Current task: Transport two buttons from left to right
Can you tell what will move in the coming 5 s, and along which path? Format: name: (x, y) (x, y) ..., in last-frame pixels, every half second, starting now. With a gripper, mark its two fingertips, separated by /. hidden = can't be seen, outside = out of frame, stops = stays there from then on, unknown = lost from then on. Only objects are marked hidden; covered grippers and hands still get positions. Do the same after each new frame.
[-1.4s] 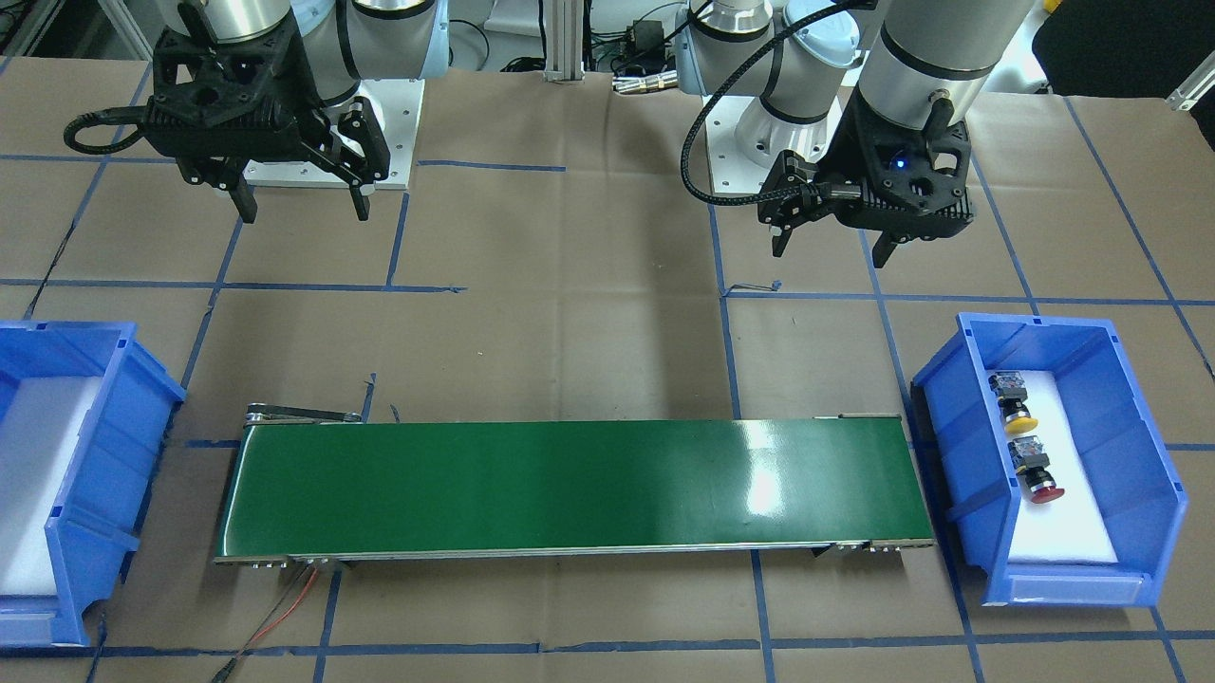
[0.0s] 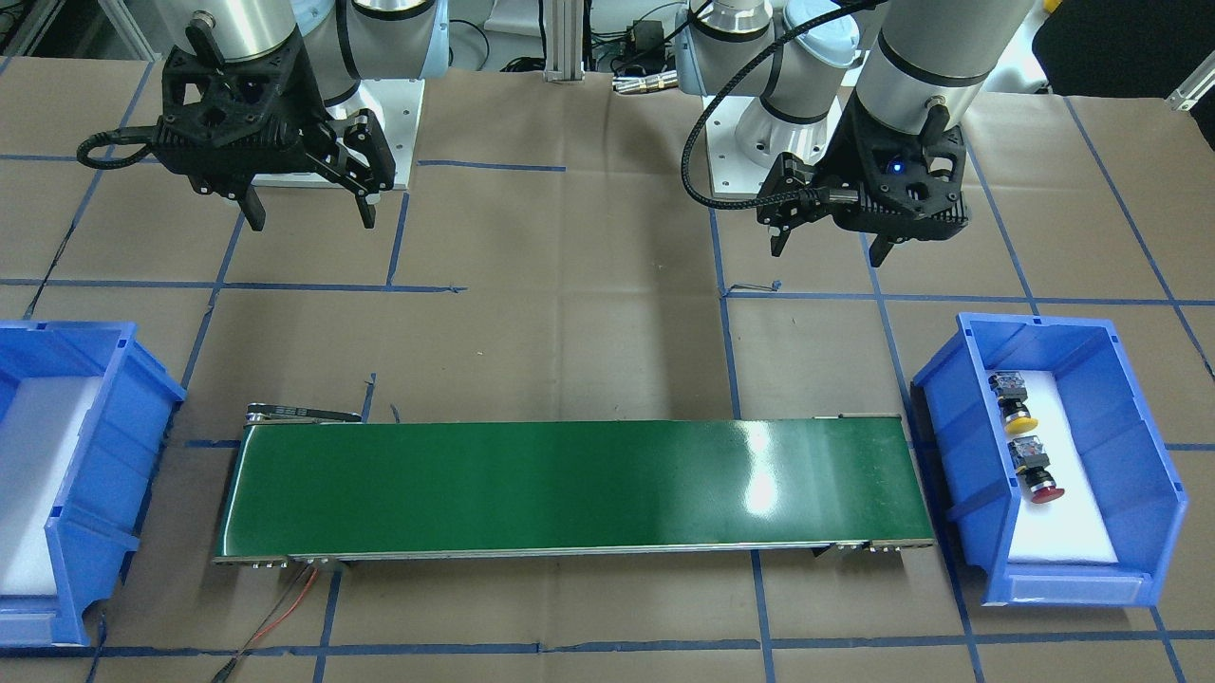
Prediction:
yellow push button: (1014, 402) (1014, 402) (1014, 402) (1014, 402) (1014, 402) (1014, 402) (1014, 402) (1014, 402) (1018, 401) (1052, 386) (1087, 372)
robot's left gripper: (869, 261)/(779, 251) (939, 275)/(852, 270) (1063, 281)/(980, 277) (1147, 303)/(1070, 298) (1143, 354)/(1069, 351) (1099, 397)/(1031, 395) (1061, 413)/(998, 411) (1046, 411)/(984, 409) (1035, 409)/(978, 407) (1015, 409)/(987, 408) (1042, 390)/(1014, 390)

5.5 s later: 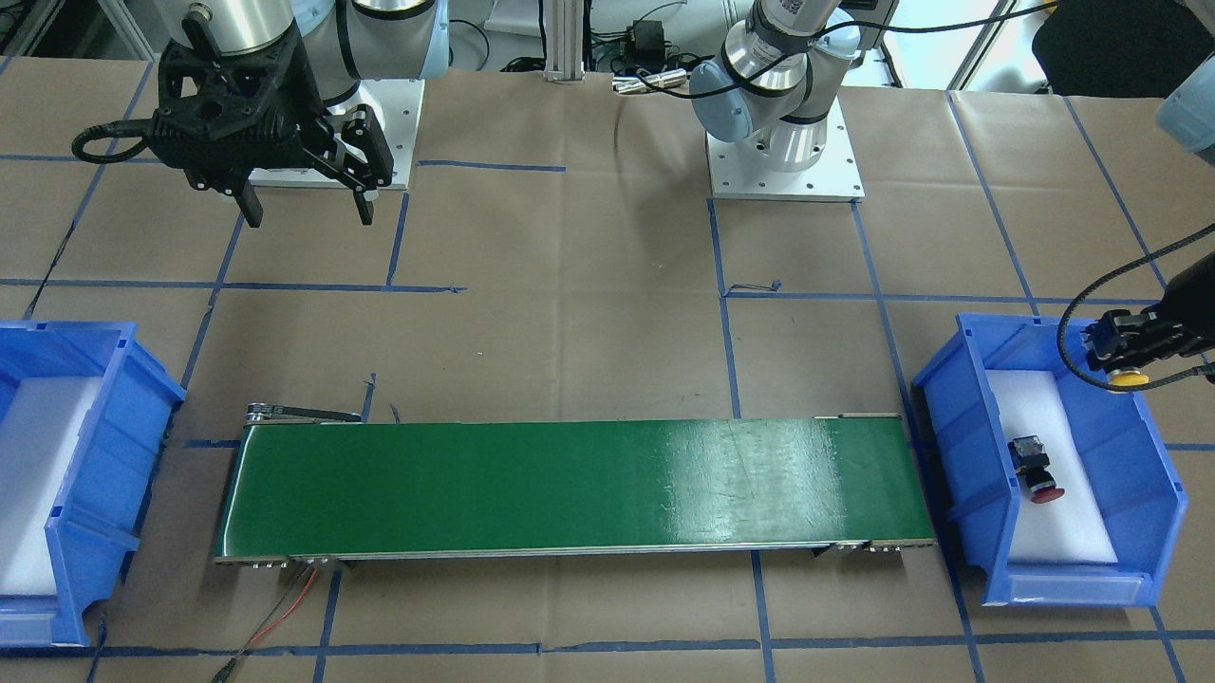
yellow push button: (1120, 359) (1030, 394) (939, 430) (859, 461) (825, 473) (812, 476) (796, 478) (777, 478) (759, 478) (741, 478) (722, 478)
robot's left gripper: (1118, 365)/(1086, 365) (1082, 396)/(1048, 396) (952, 422)/(917, 424) (865, 458)/(831, 459) (837, 471)/(805, 471) (838, 476)/(800, 476) (881, 469)/(803, 471) (920, 423)/(835, 425) (1055, 415)/(970, 416) (1170, 394)/(1090, 390) (1160, 413)/(1086, 408)

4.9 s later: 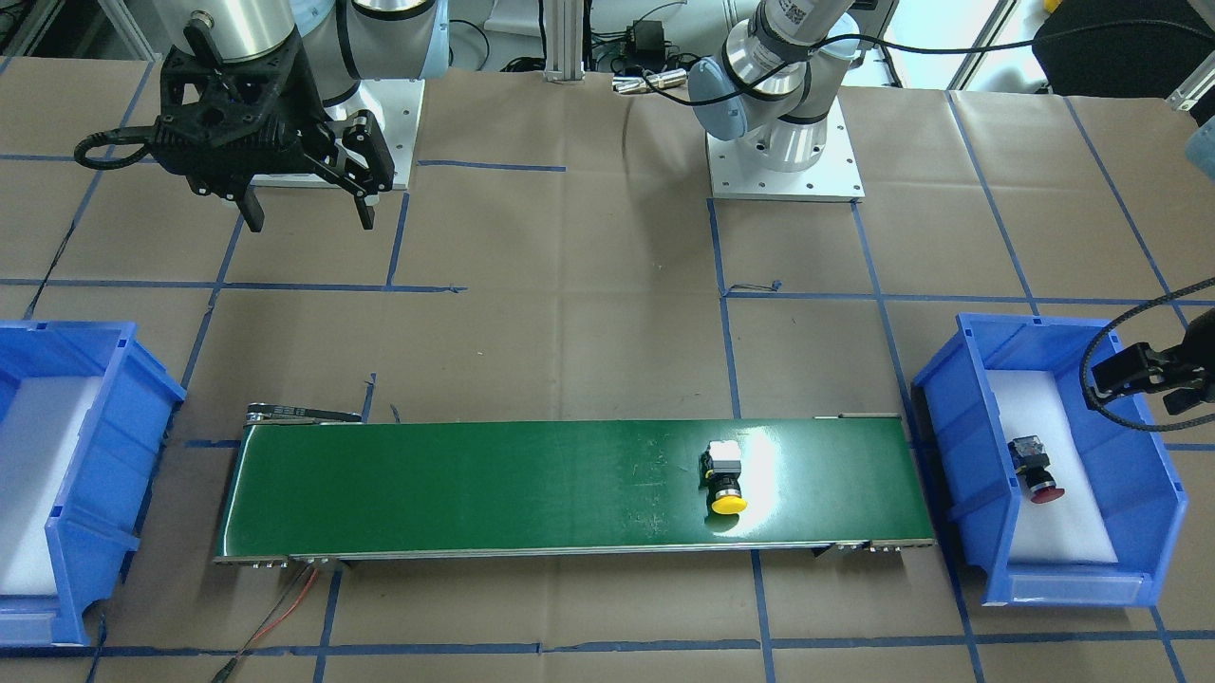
yellow push button: (725, 478) (706, 479) (688, 480) (669, 480) (650, 480) (630, 481) (609, 482) (589, 482) (569, 482) (550, 482) (529, 483)
red push button: (1035, 469) (1035, 469) (1035, 469) (1035, 469) (1035, 469) (1039, 470) (1067, 457) (1107, 437) (1135, 421) (1064, 436) (959, 447)
robot's left gripper: (1163, 407)/(1089, 403) (1133, 447)/(1060, 442) (1098, 461)/(1028, 456) (1083, 472)/(1015, 469) (1072, 476)/(1006, 473) (1054, 478)/(1010, 477) (1059, 476)/(1030, 476) (1101, 457)/(1070, 455) (1145, 428)/(1111, 426) (1083, 446)/(1046, 440) (963, 457)/(926, 451)
robot's right gripper: (364, 223)/(264, 225) (365, 223)/(265, 225) (366, 223)/(266, 225) (365, 222)/(263, 225) (365, 222)/(263, 225) (367, 229)/(266, 232) (363, 230)/(262, 232) (362, 226)/(260, 229) (364, 222)/(262, 225) (367, 228)/(266, 231) (372, 250)/(274, 253)

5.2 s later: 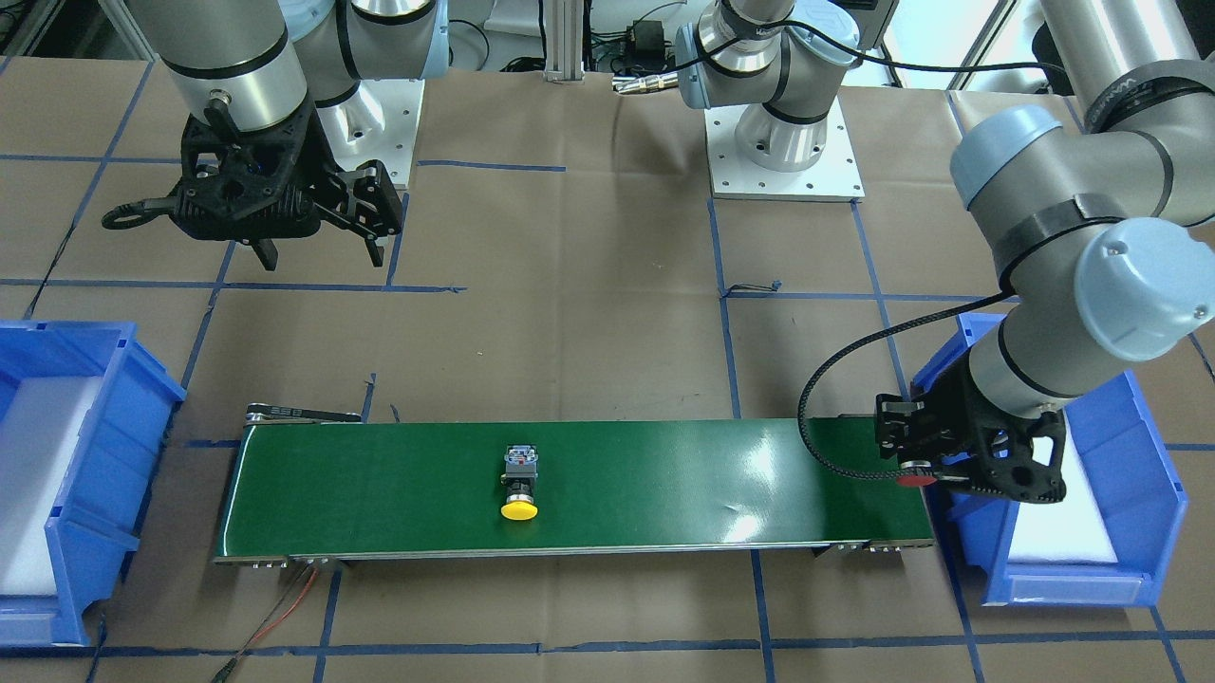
yellow push button: (520, 484) (500, 484) (480, 484) (459, 484) (438, 485) (417, 485) (397, 486) (353, 481) (287, 471) (222, 462) hidden
red push button: (909, 452) (876, 453) (862, 463) (847, 470) (827, 473) (806, 475) (787, 476) (768, 477) (748, 477) (729, 478) (711, 478)
robot's left gripper: (924, 455)/(889, 450) (884, 453)/(851, 448) (871, 470)/(840, 465) (886, 478)/(836, 471) (939, 463)/(857, 452) (916, 360)/(830, 353) (885, 288)/(796, 281) (878, 271)/(790, 263) stops
robot's right gripper: (374, 258)/(277, 261) (378, 302)/(282, 305) (385, 324)/(293, 328) (388, 352)/(298, 356) (397, 397)/(308, 402) (408, 464)/(322, 470) (433, 483)/(352, 491) (406, 482)/(329, 485) (381, 475)/(324, 475) (294, 457)/(258, 455) (21, 429)/outside

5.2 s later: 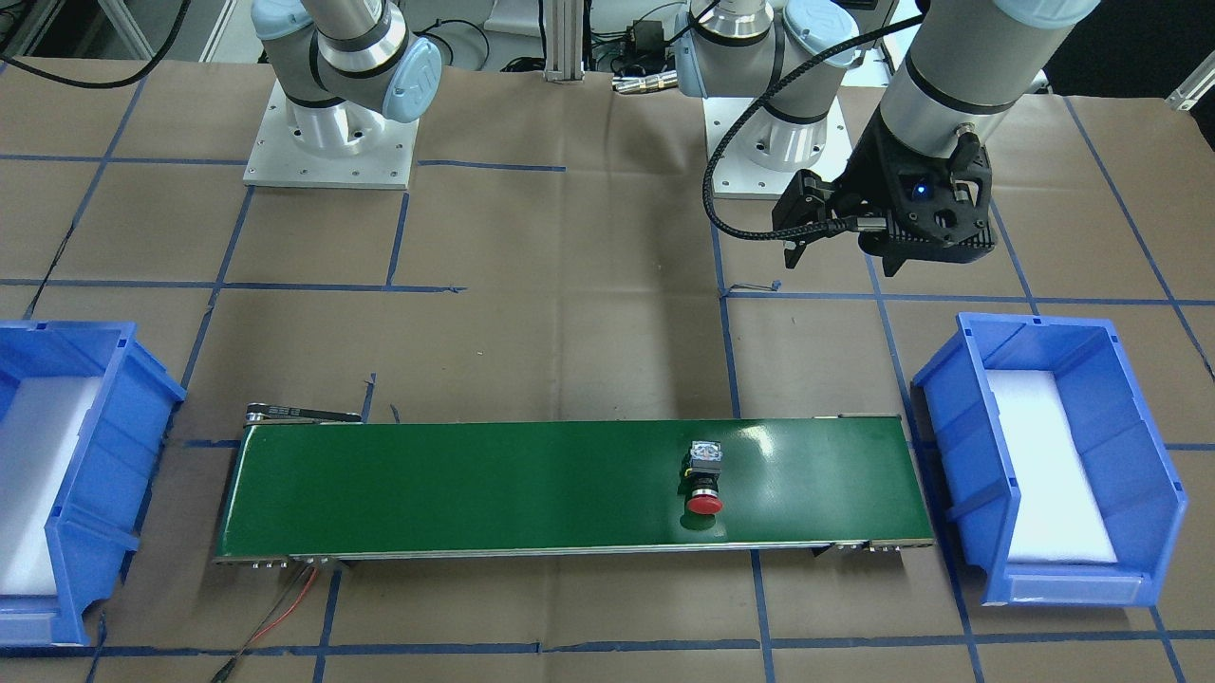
red push button: (704, 478) (684, 479) (664, 480) (645, 480) (626, 480) (607, 480) (589, 481) (571, 482) (553, 482) (534, 482) (516, 482)
robot's right gripper: outside outside (31, 442)/outside (68, 432)/(33, 434) (82, 427)/(47, 430) (85, 425)/(13, 430) (44, 411)/outside outside (116, 371)/(4, 369) (273, 361)/(172, 350) (309, 364)/(214, 354)

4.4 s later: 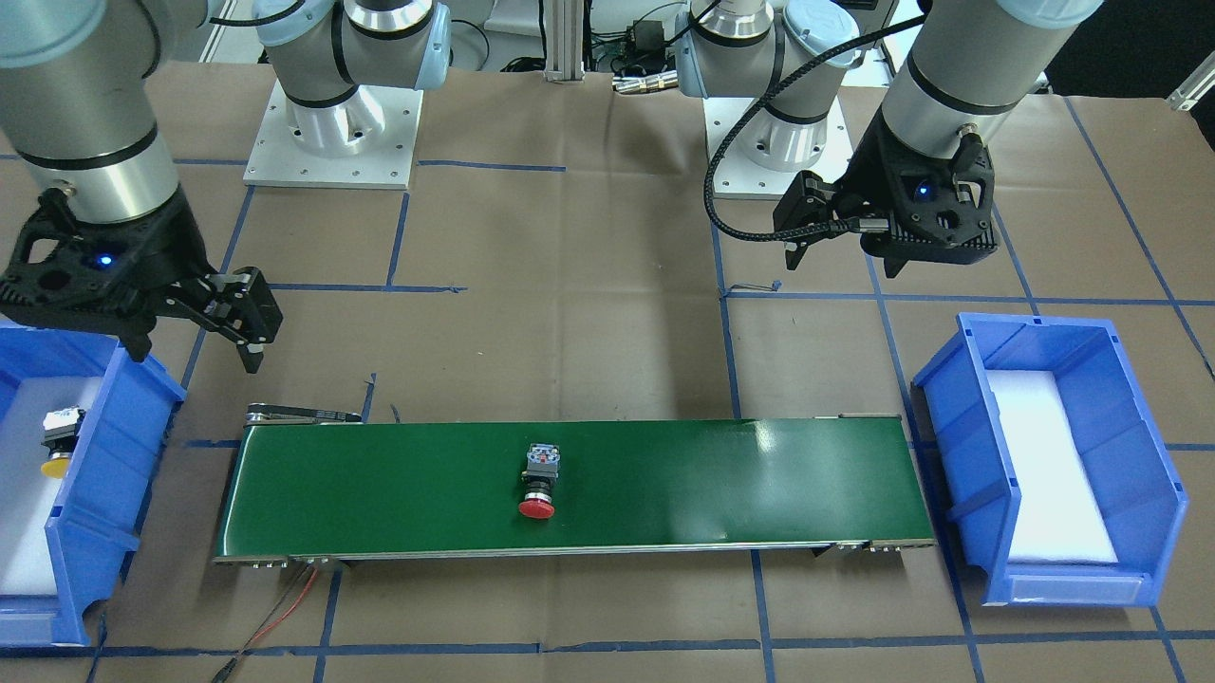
red push button: (539, 482) (521, 482) (503, 482) (485, 482) (466, 483) (448, 484) (430, 484) (413, 484) (397, 484) (366, 480) (278, 465)
robot's right gripper: (244, 363)/(141, 354) (304, 360)/(207, 350) (325, 384)/(234, 376) (352, 436)/(266, 431) (374, 457)/(291, 453) (399, 462)/(320, 458) (425, 467)/(347, 466) (430, 476)/(354, 475) (427, 479)/(356, 477) (390, 474)/(357, 472) (302, 452)/(263, 448)

